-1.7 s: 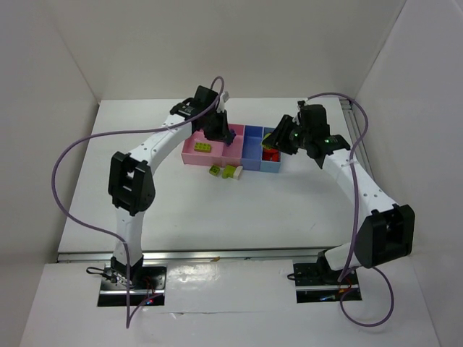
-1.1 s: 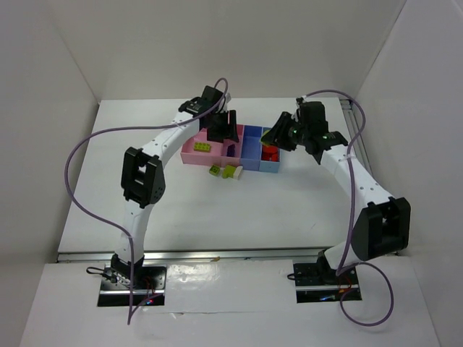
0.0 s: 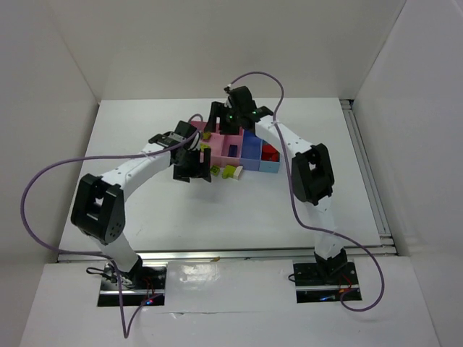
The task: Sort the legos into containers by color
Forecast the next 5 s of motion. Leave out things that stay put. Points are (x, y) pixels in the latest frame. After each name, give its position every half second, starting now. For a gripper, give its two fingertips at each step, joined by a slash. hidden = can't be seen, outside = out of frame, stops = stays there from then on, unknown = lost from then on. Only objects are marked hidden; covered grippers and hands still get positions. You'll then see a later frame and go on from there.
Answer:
small square lime lego brick: (215, 171) hidden hidden (213, 171) hidden (213, 151) (212, 152) (212, 152) hidden hidden hidden
robot's left gripper: (189, 180)/(209, 180) (203, 173)/(219, 176) (205, 169)/(219, 172) (206, 169)/(214, 171) (197, 125)/(205, 124) (196, 144)/(209, 142) (190, 156)/(204, 154) (193, 159)/(205, 157) (215, 170)/(227, 171) (218, 174)/(227, 174) (222, 172)/(234, 172)
robot's right gripper: (206, 131)/(221, 133) (263, 118)/(279, 124) (264, 128)/(280, 134) (266, 127)/(281, 134) (262, 130)/(278, 135) (236, 158)/(253, 159) (229, 174)/(243, 173) (234, 174)/(243, 174) (244, 184)/(253, 184) (245, 175)/(255, 175) (258, 168)/(269, 169)

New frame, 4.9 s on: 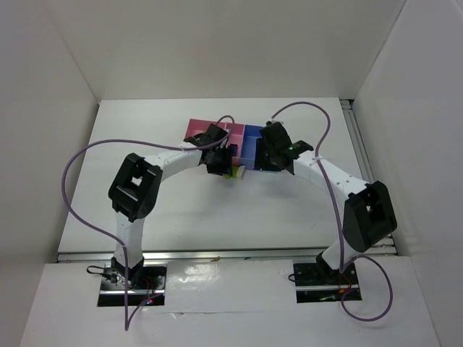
rounded lime lego brick: (234, 172) (234, 172) (234, 176) (229, 186) (228, 189) (228, 189) (227, 189) (226, 189) hidden (226, 189) (226, 189)
small lime lego brick: (228, 174) (228, 174) (228, 178) (223, 189) stops
white lego brick: (241, 172) (241, 172) (241, 176) (236, 187) (234, 189) (234, 189) (234, 189) (234, 189) hidden (234, 189) (234, 189)
robot's left gripper: (222, 174)/(231, 174) (225, 168)/(236, 168) (227, 173)/(231, 174) (218, 187)/(225, 187) (213, 191)/(223, 192) (213, 190)/(223, 191) (204, 189)/(213, 189) (201, 187)/(210, 186) (193, 184)/(205, 182) (212, 178)/(228, 181) (217, 177)/(232, 188)
robot's right gripper: (256, 166)/(267, 167) (260, 169)/(271, 170) (260, 170)/(270, 171) (248, 180)/(261, 180) (234, 189)/(248, 189) (229, 189)/(243, 188) (226, 189)/(241, 187) (223, 189)/(237, 179) (226, 196)/(237, 184) (250, 171)/(265, 167) (258, 164)/(273, 164)

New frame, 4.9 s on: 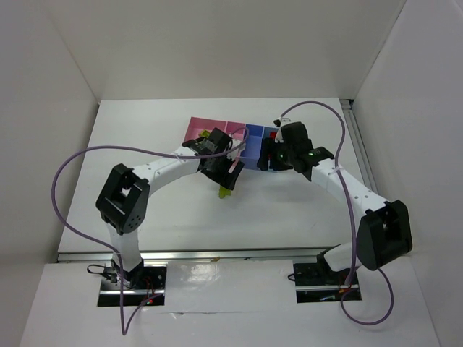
rounded lime lego brick: (226, 189) (226, 189) (226, 189) hidden (229, 196) (229, 195) (230, 195) (233, 189) (233, 188) (234, 187) (229, 180)
small lime lego brick: (222, 192) (222, 192) (222, 194) hidden (229, 200) (229, 200) (229, 200) (233, 194) (233, 193) (234, 191) (228, 184)
white lego brick: (234, 189) (234, 189) hidden hidden hidden hidden hidden (242, 182) (243, 183) (244, 181) (258, 166)
robot's left gripper: (217, 178)/(233, 188) (228, 177)/(241, 189) (225, 184)/(238, 196) (221, 199)/(233, 208) (222, 194)/(236, 204) (226, 191)/(237, 198) (229, 191)/(235, 194) (235, 184)/(239, 187) (236, 182)/(240, 185) (233, 182)/(238, 185) (229, 174)/(234, 177)
robot's right gripper: (258, 164)/(273, 164) (259, 164)/(274, 164) (260, 164)/(274, 164) (260, 164)/(275, 164) (260, 164)/(275, 164) (260, 164)/(275, 164) (263, 163)/(276, 164) (257, 164)/(267, 169) (241, 173)/(249, 180) (238, 177)/(242, 181) (259, 160)/(264, 164)

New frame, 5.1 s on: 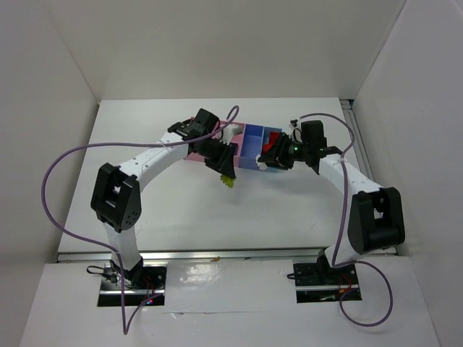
rounded lime lego brick: (228, 179) (201, 163) (202, 155) (204, 149) (205, 148) (204, 146) (204, 146) (204, 144) (208, 135) (212, 136) (216, 144)
small lime lego brick: (227, 182) (201, 166) (202, 158) (204, 153) (205, 151) (204, 151) (204, 151) (207, 153) (217, 160) (227, 144) (224, 133)
white lego brick: (261, 163) (258, 138) (251, 147) (249, 150) (248, 150) (248, 150) (248, 150) (248, 150) hidden hidden (248, 150)
robot's left gripper: (228, 173)/(233, 176) (199, 159)/(205, 159) (200, 151)/(206, 151) (200, 146)/(206, 145) (203, 147)/(209, 145) (202, 146)/(209, 144) (202, 146)/(209, 143) (200, 145)/(207, 143) (206, 135)/(212, 132) (206, 133)/(217, 127) (189, 134)/(208, 125)
robot's right gripper: (259, 160)/(264, 163) (256, 135)/(263, 138) (248, 141)/(255, 143) (244, 140)/(258, 142) (214, 143)/(226, 142) (204, 150)/(218, 150) (203, 148)/(213, 150) (205, 149)/(210, 150) (218, 159)/(225, 159) (234, 146)/(241, 146) (223, 129)/(230, 130)

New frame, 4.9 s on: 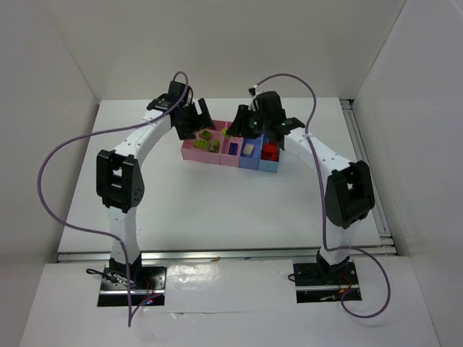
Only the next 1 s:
lime green lego brick: (205, 134) (195, 135) (195, 135)
small lime lego brick: (226, 132) (215, 137) (214, 136)
robot's left gripper: (196, 136)/(214, 128) (157, 137)/(176, 125) (159, 144)/(178, 134)
robot's right gripper: (227, 133)/(234, 134) (203, 128)/(221, 130) (279, 117)/(303, 125)

